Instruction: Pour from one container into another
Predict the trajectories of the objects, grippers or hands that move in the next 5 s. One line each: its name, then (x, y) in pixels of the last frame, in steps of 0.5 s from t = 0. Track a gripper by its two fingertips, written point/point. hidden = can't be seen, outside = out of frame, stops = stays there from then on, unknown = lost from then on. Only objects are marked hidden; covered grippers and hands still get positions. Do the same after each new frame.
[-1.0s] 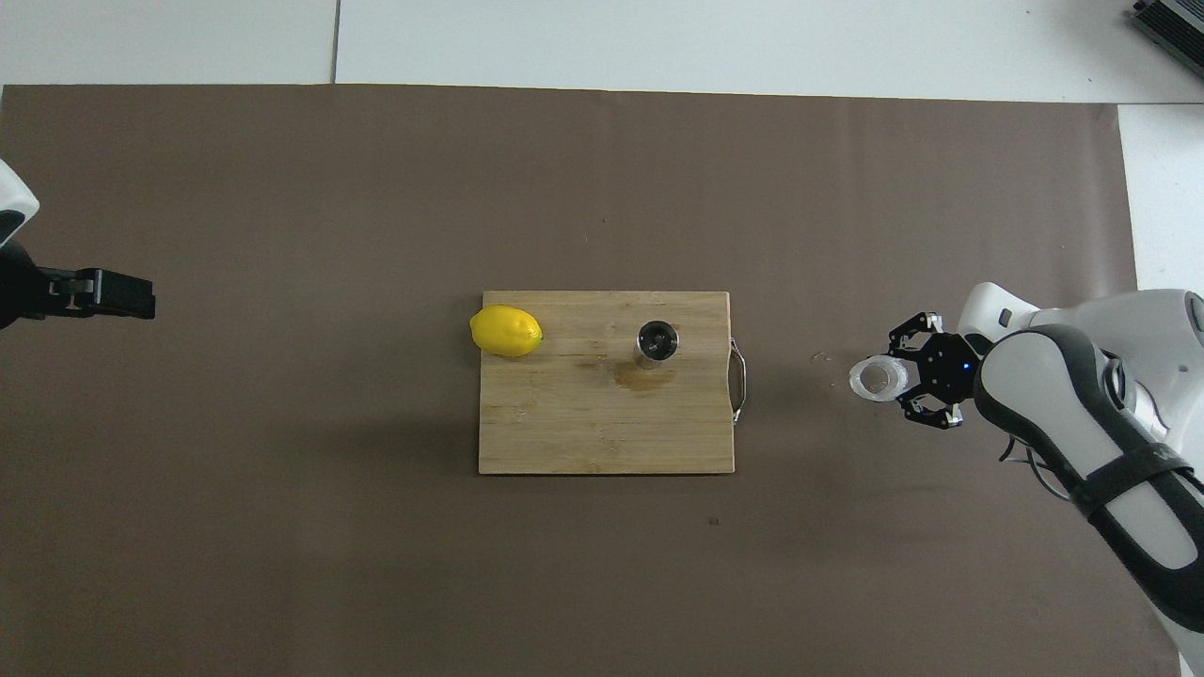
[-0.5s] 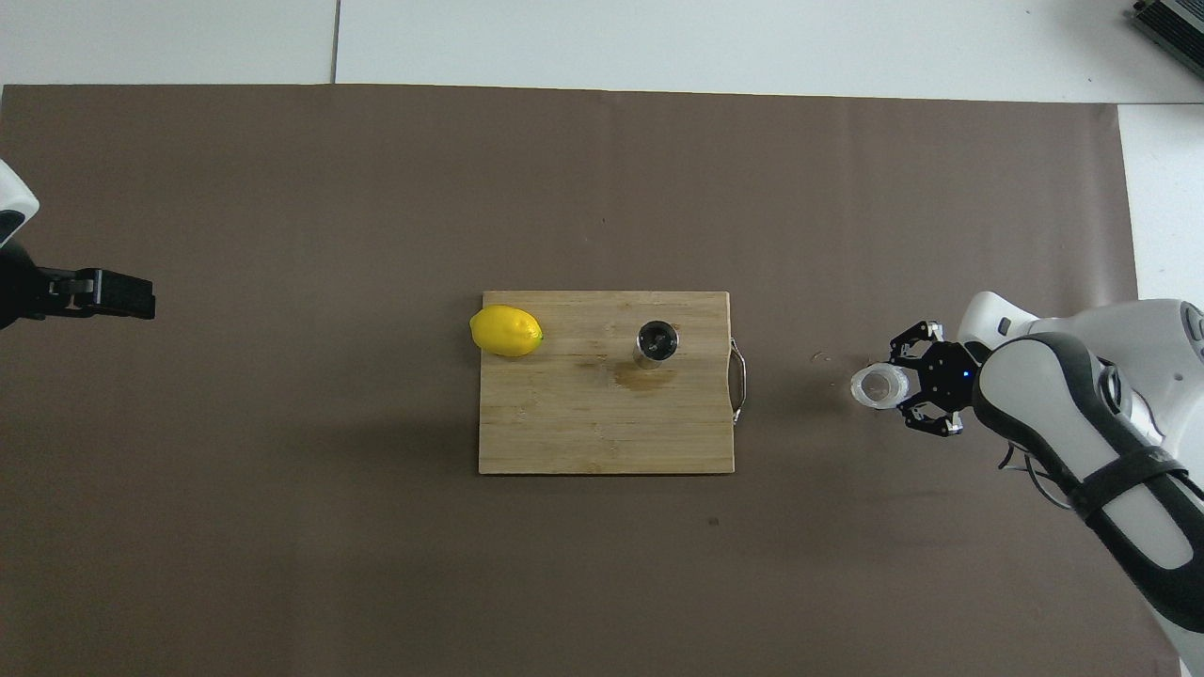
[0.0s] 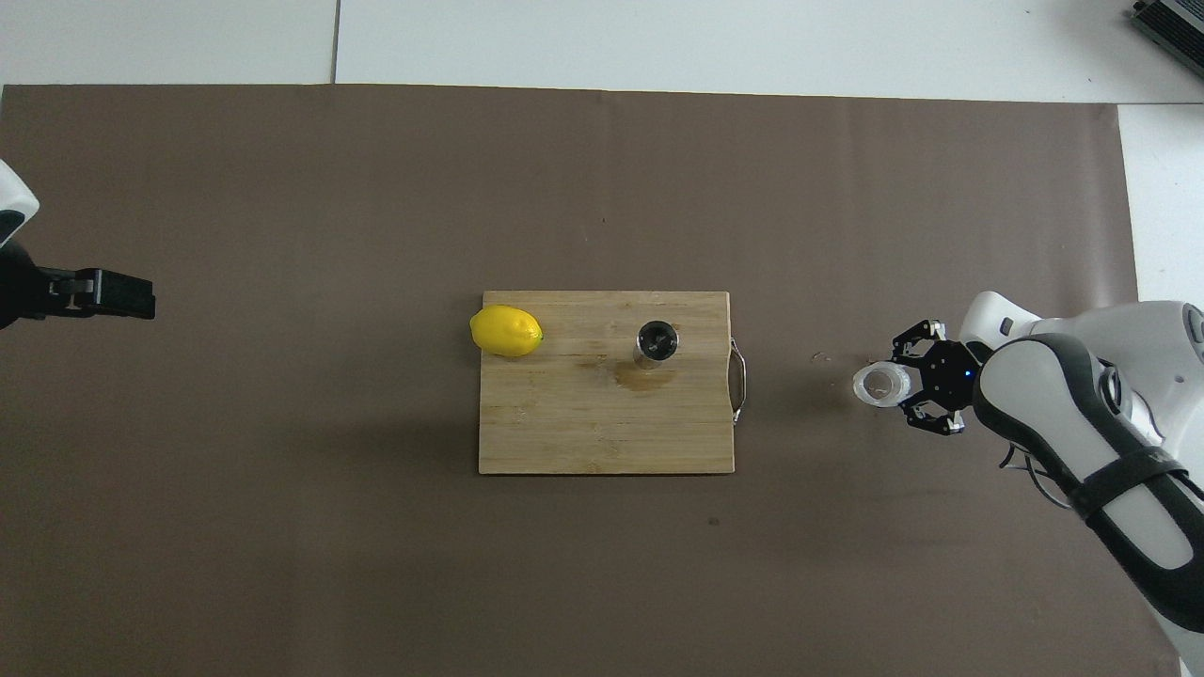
robot's right gripper: (876, 367)/(882, 400) (869, 353)/(879, 403) (877, 333)/(890, 399) (912, 320)/(922, 393) (995, 277)/(963, 351) (1040, 276)/(967, 317) (1096, 305)/(1002, 304) (1093, 319)/(998, 311) (1089, 329)/(993, 321) (1106, 341)/(1007, 334) unknown

